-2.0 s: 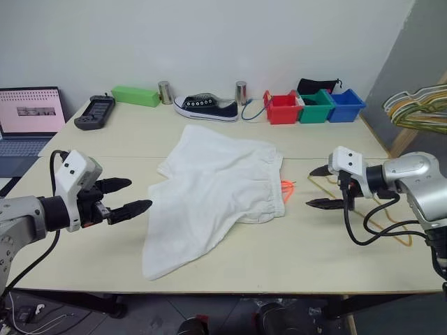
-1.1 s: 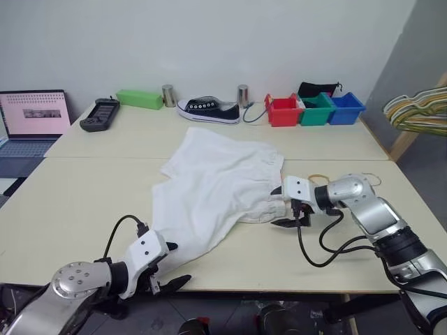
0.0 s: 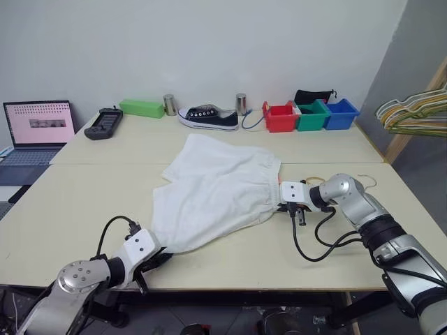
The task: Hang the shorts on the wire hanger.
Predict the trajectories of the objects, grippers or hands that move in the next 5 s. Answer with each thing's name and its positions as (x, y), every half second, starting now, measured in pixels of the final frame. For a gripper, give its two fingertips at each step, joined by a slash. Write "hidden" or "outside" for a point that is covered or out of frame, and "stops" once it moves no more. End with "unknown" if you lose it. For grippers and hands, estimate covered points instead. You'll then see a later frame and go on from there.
white shorts with orange drawstring: (210, 191) (223, 198) (222, 220) (219, 228) (216, 232) (206, 234) (203, 232) (203, 228) (203, 227) (196, 230) (194, 226)
yellow wire hanger: (358, 202) (359, 202) (358, 202) (357, 201) (356, 202) (332, 188) (331, 183) (332, 182) (318, 160) (291, 126) (261, 134)
left gripper: (168, 248)/(172, 253) (156, 234)/(159, 237) (146, 263)/(149, 267) (176, 241)/(180, 255) (226, 192)/(233, 225) (258, 176)/(270, 208) (250, 185)/(264, 215) (240, 179)/(255, 207) (224, 166)/(242, 188) (216, 131)/(230, 149) (230, 154)/(239, 173)
right gripper: (278, 205)/(277, 210) (286, 237)/(285, 243) (288, 265)/(288, 272) (303, 240)/(298, 252) (324, 186)/(312, 207) (355, 179)/(343, 200) (368, 188)/(355, 201) (358, 196)/(355, 200) (352, 172)/(350, 174) (330, 120)/(332, 124) (294, 115)/(295, 120)

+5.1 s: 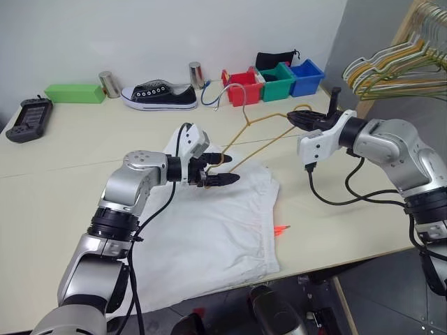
white shorts with orange drawstring: (194, 225) (194, 225) (194, 225) (196, 225) (196, 225) (195, 225) (195, 226) (197, 226) (200, 227) (201, 225) (206, 226)
yellow wire hanger: (255, 136) (249, 131) (240, 137) (242, 150) (251, 155) (255, 159) (257, 160) (275, 166) (340, 213) (351, 246) (356, 249)
left gripper: (233, 158)/(240, 177) (227, 171)/(228, 174) (210, 164)/(212, 167) (203, 155)/(204, 158) (213, 156)/(213, 160) (215, 158)/(215, 162) (217, 153)/(218, 164) (215, 144)/(223, 179) (212, 190)/(226, 222) (210, 203)/(226, 235) (211, 204)/(225, 236)
right gripper: (287, 114)/(288, 119) (283, 110)/(284, 114) (280, 133)/(280, 148) (295, 121)/(290, 154) (293, 134)/(290, 157) (292, 146)/(291, 157) (293, 156)/(293, 160) (312, 180)/(310, 183) (364, 265)/(363, 268) (371, 311)/(369, 315) (373, 315)/(372, 319)

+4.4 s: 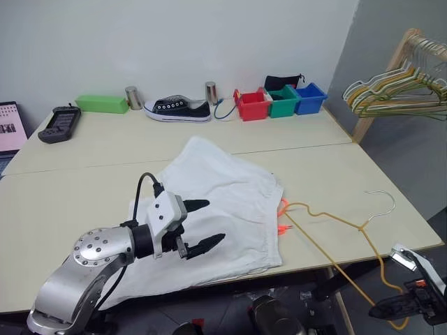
white shorts with orange drawstring: (200, 225) (205, 226) (211, 226) (212, 226) (210, 226) (211, 226) (211, 222) (199, 220) (191, 223) (182, 224) (177, 225)
yellow wire hanger: (350, 246) (355, 249) (361, 252) (361, 256) (344, 240) (323, 230) (306, 196) (263, 162) (239, 163) (229, 164) (226, 165)
left gripper: (210, 202)/(226, 234) (211, 203)/(225, 236) (211, 204)/(225, 238) (211, 204)/(224, 237) (211, 202)/(224, 236) (211, 203)/(223, 237) (208, 184)/(221, 219) (194, 119)/(204, 156) (200, 142)/(199, 170) (196, 159)/(198, 167) (193, 161)/(195, 165)
right gripper: (370, 311)/(369, 314) (373, 314)/(372, 318) (375, 318)/(375, 322) (378, 324)/(376, 327) (359, 308)/(358, 311) (328, 286)/(326, 290) (310, 245)/(309, 248) (289, 195)/(288, 199) (277, 180)/(276, 184) (272, 180)/(271, 184) (272, 180)/(271, 184)

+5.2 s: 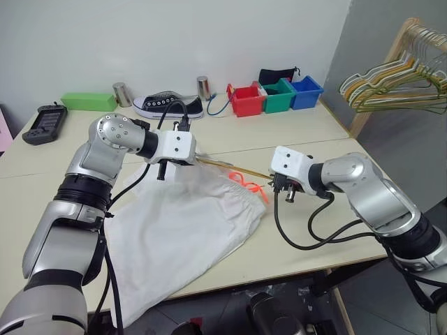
white shorts with orange drawstring: (177, 225) (176, 226) (175, 226) (174, 226) (184, 227) (195, 227) (202, 226) (207, 223) (207, 223) (213, 220) (221, 217)
yellow wire hanger: (226, 165) (221, 164) (217, 163) (214, 162) (212, 169) (210, 176) (207, 179) (203, 179) (201, 177) (204, 175) (212, 174)
left gripper: (193, 161)/(194, 165) (188, 164)/(190, 168) (183, 167)/(185, 171) (180, 170)/(182, 173) (177, 175)/(180, 178) (175, 180)/(178, 183) (173, 184)/(175, 187) (170, 185)/(172, 188) (170, 184)/(171, 187) (175, 182)/(177, 185) (186, 179)/(187, 182)
right gripper: (270, 176)/(268, 184) (260, 186)/(258, 192) (249, 196)/(248, 200) (242, 202)/(241, 205) (255, 196)/(254, 199) (268, 190)/(267, 193) (274, 185)/(273, 188) (277, 185)/(275, 188) (267, 175)/(265, 178) (250, 168)/(248, 172) (239, 169)/(238, 175)

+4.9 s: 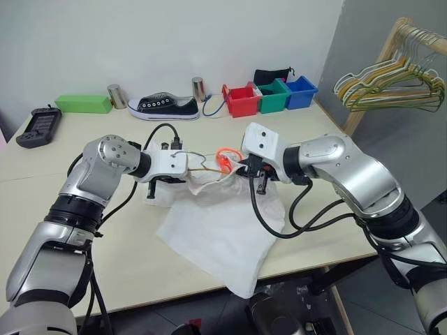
white shorts with orange drawstring: (221, 217) (222, 217) (223, 216) (225, 217) (224, 217) (226, 216) (226, 214) (226, 211) (234, 205) (291, 188) (377, 167)
yellow wire hanger: (211, 173) (216, 176) (219, 178) (216, 179) (215, 179) (217, 178) (218, 175) (225, 169) (257, 155) (334, 139) (431, 124)
left gripper: (185, 179)/(186, 182) (189, 179)/(190, 183) (190, 180)/(192, 183) (186, 181)/(188, 184) (186, 181)/(188, 184) (187, 180)/(189, 183) (188, 175)/(191, 182) (193, 153)/(197, 178) (205, 126)/(213, 158) (259, 105)/(274, 141) (340, 91)/(360, 128)
right gripper: (237, 168)/(235, 172) (248, 174)/(247, 190) (258, 177)/(256, 202) (267, 172)/(259, 199) (275, 183)/(269, 208) (256, 181)/(253, 201) (261, 184)/(261, 189) (267, 185)/(266, 189) (285, 184)/(284, 187) (345, 171)/(343, 174) (427, 154)/(425, 157)

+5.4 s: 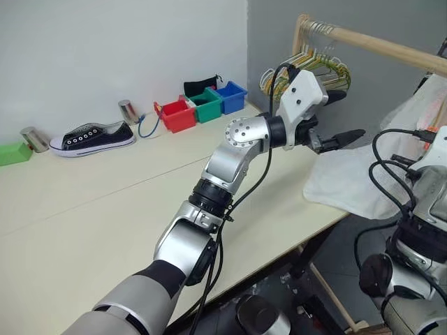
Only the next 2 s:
white shorts with orange drawstring: (391, 162) (391, 171) (392, 174) (389, 175) (388, 177)
yellow wire hanger: (444, 120) (439, 128) (443, 131) (441, 133) (438, 134)
left gripper: (347, 94)/(365, 131) (344, 92)/(362, 129) (336, 96)/(354, 133) (293, 110)/(312, 139) (207, 124)/(233, 139)
right gripper: (434, 143)/(432, 147) (427, 153)/(425, 157) (441, 145)/(392, 159) (421, 126)/(373, 133) (328, 126)/(283, 133)

